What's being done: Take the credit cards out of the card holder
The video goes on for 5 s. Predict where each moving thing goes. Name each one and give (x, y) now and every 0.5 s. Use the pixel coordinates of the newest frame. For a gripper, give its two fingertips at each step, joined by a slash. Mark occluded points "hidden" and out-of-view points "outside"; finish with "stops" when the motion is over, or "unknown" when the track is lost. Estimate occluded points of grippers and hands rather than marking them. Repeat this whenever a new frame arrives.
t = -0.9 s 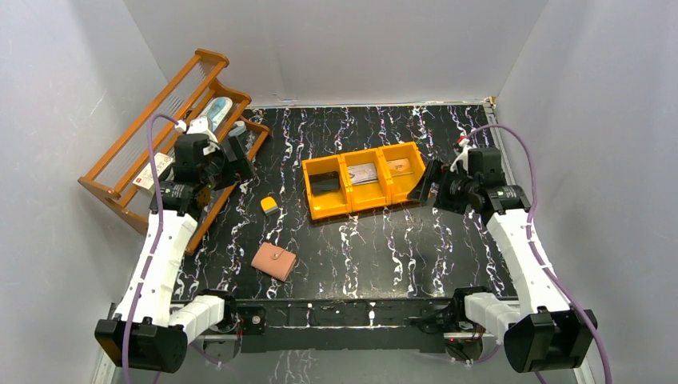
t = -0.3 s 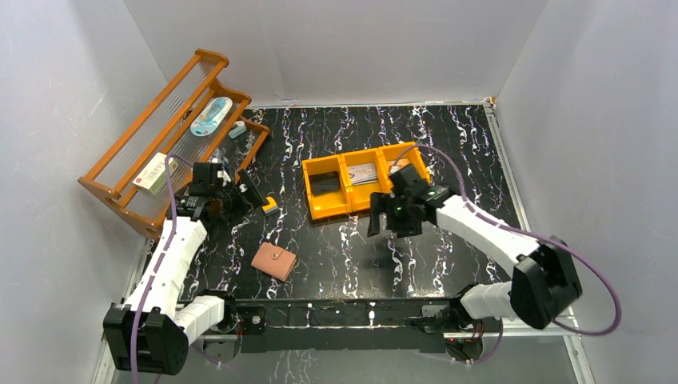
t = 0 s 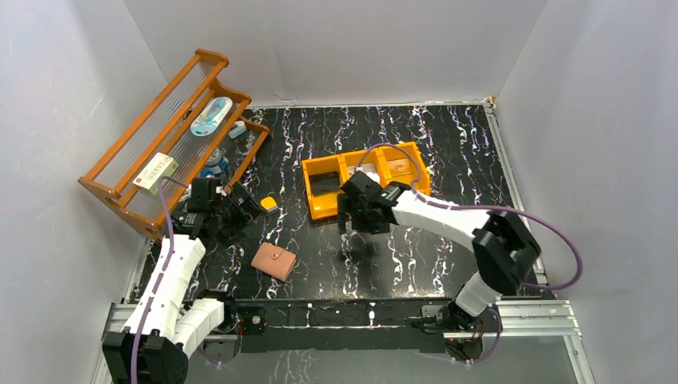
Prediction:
brown leather card holder: (273, 261) (273, 261) (273, 261) (273, 261) (273, 261) (278, 262) (311, 262) (338, 262) stops
robot's left gripper: (244, 234)/(267, 211) (249, 245)/(268, 218) (246, 253)/(265, 226) (242, 262)/(259, 234) (237, 265)/(252, 237) (233, 259)/(248, 230) (261, 251)/(277, 227) (270, 250)/(286, 227) (276, 246)/(290, 229) (285, 248)/(300, 236) (294, 254)/(311, 245)
robot's right gripper: (342, 231)/(371, 232) (330, 213)/(357, 216) (321, 206)/(348, 208) (285, 239)/(305, 235) (268, 254)/(285, 248) (280, 252)/(284, 250) (337, 253)/(346, 253) (344, 246)/(365, 245) (335, 255)/(349, 253) (339, 259)/(349, 256) (341, 257)/(348, 257)

